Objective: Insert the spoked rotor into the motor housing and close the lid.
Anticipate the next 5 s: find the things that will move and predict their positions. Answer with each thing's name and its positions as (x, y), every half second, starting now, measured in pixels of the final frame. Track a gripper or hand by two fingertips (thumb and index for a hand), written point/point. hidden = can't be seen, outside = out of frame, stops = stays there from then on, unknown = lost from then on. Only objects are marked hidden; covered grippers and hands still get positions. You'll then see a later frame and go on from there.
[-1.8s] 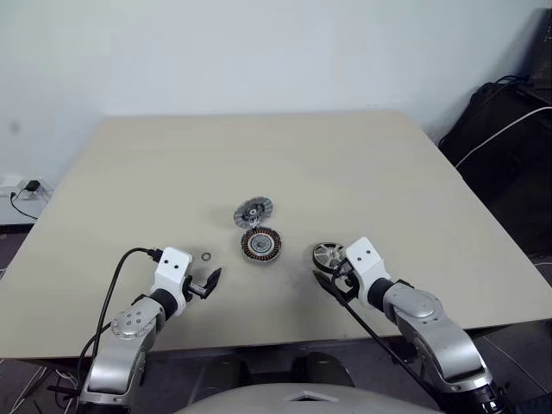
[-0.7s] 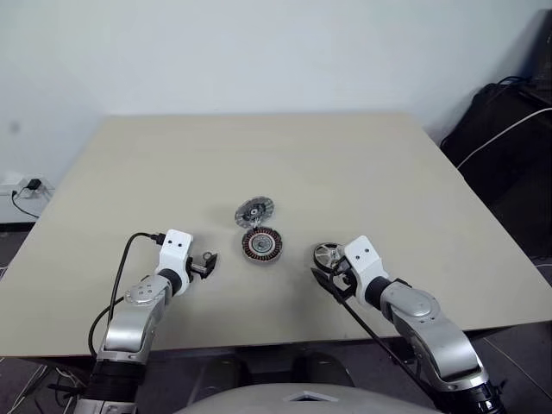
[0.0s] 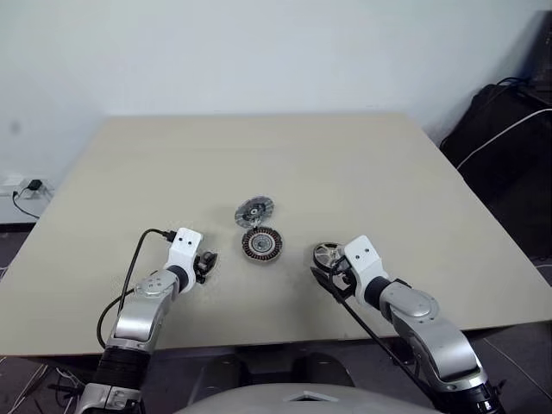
small metal washer: (208, 256) (245, 248) (263, 241) (265, 243) (263, 243) (261, 243) (261, 243) hidden (261, 243) stops
left gripper: (204, 253)/(217, 254) (241, 245)/(248, 247) (262, 238)/(266, 240) (266, 239)/(270, 242) (262, 238)/(266, 241) (251, 239)/(254, 242) (233, 253)/(236, 255) (229, 258)/(231, 260) stops
right gripper: (310, 267)/(338, 248) (307, 267)/(336, 248) (306, 269)/(336, 250) (306, 270)/(336, 251) (303, 265)/(332, 247) (296, 250)/(317, 237) (268, 241)/(275, 235) (255, 241)/(260, 238) (258, 245)/(263, 241) (309, 238)/(315, 236) (343, 235)/(347, 233)

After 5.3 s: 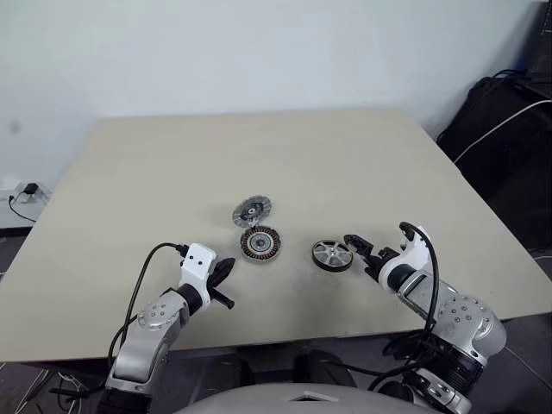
spoked rotor: (332, 257) (331, 256) (328, 252) (315, 240) (274, 233) (257, 239) stops
right gripper: (344, 239)/(347, 235) (339, 248)/(340, 243) (339, 253)/(339, 248) (328, 243)/(327, 238) (285, 235)/(284, 229) (267, 239)/(267, 234) (268, 240)/(267, 234) (265, 236)/(261, 227) (277, 224)/(278, 220) (267, 230)/(271, 227) (259, 240)/(264, 235)

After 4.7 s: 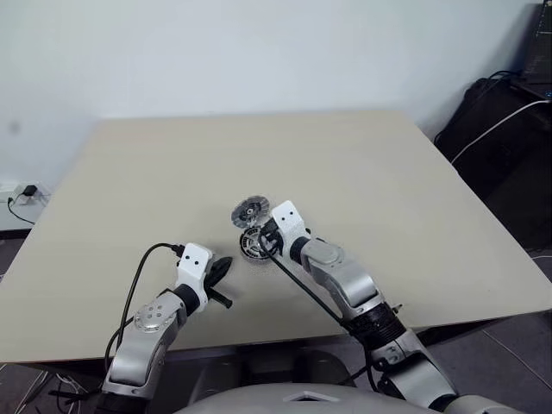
spoked rotor: (259, 242) (259, 242) (260, 242) (260, 242) (262, 241) (281, 253) (287, 261) (283, 261) (281, 260) stops
motor housing with copper coils: (260, 245) (260, 245) (260, 245) (260, 245) (263, 243) (281, 256) (287, 264) (283, 263) (281, 263) stops
round gray motor lid: (250, 212) (250, 212) (252, 212) (252, 211) (259, 210) (291, 223) (304, 234) (303, 237) (304, 239) (304, 239) (295, 233)
right gripper: (260, 235)/(265, 231) (258, 242)/(263, 238) (259, 247)/(261, 240) (259, 251)/(259, 239) (259, 257)/(260, 231) (273, 272)/(281, 239) (270, 272)/(297, 248) (269, 273)/(292, 247) (268, 276)/(281, 247) (254, 284)/(257, 257) (244, 290)/(244, 265)
human hand: outside outside outside outside outside outside outside outside (436, 274)/(423, 257) (358, 256)/(352, 239) (301, 236)/(291, 221)

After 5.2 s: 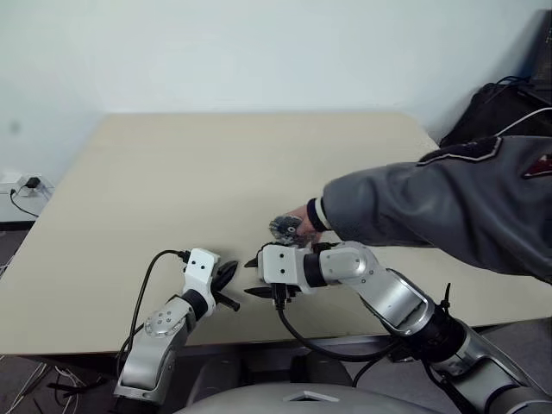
spoked rotor: (277, 260) (276, 260) (274, 260) (273, 260) (279, 258) (295, 261) stops
motor housing with copper coils: (277, 263) (276, 263) (274, 264) (273, 263) (279, 260) (295, 264) stops
round gray motor lid: (289, 229) (278, 228) (278, 228) (277, 228) (286, 228) (318, 238) (313, 236) (308, 238) (308, 235) (321, 243) (326, 249)
right gripper: (243, 291)/(243, 267) (243, 291)/(243, 267) (274, 288)/(276, 262) (274, 283)/(278, 253) (275, 277)/(285, 248) (281, 275)/(303, 250) (270, 271)/(293, 246) (279, 277)/(291, 250) (291, 284)/(295, 254) (289, 280)/(295, 249) (283, 279)/(297, 249)

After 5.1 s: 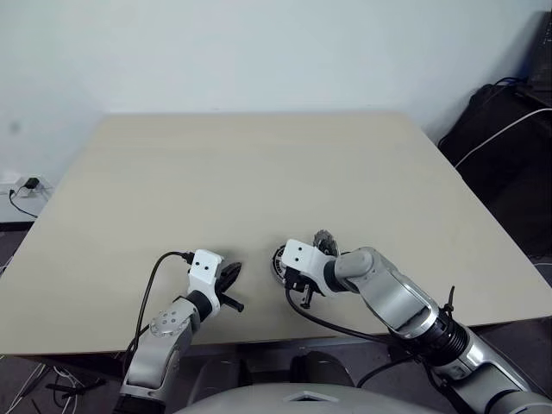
round gray motor lid: (327, 250) (320, 253) (316, 256) (315, 255) (307, 258) (301, 260) (297, 259) (293, 260) (291, 261) stops
right gripper: (282, 279)/(298, 249) (250, 266)/(263, 244) (276, 228)/(285, 217) (336, 263)/(339, 260) (308, 254)/(310, 250) (292, 263)/(293, 260) (287, 258)/(289, 253) (281, 251)/(285, 245) (278, 250)/(288, 236) (278, 261)/(294, 243) (279, 268)/(298, 248)

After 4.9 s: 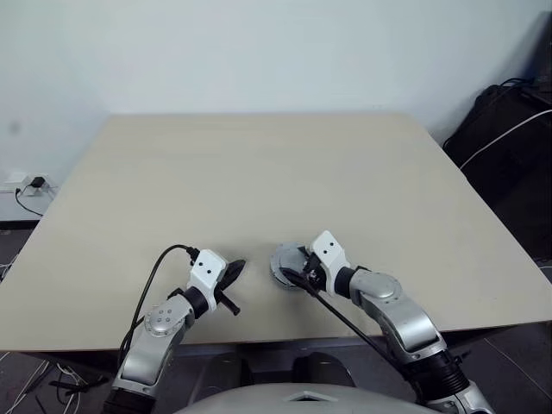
left gripper: (244, 259)/(247, 261) (243, 260)/(246, 262) (243, 261)/(246, 263) (246, 255)/(249, 258) (262, 247)/(264, 250) (281, 255)/(282, 258) (281, 263)/(282, 266) (282, 264)/(282, 267) (282, 265)/(283, 267) (280, 262)/(281, 265) (276, 258)/(278, 261)
right gripper: (279, 267)/(298, 248) (281, 271)/(299, 250) (282, 273)/(299, 251) (281, 273)/(298, 251) (281, 274)/(298, 251) (282, 274)/(299, 252) (284, 273)/(299, 254) (291, 270)/(299, 257) (297, 267)/(299, 259) (300, 269)/(298, 263) (301, 277)/(297, 268)

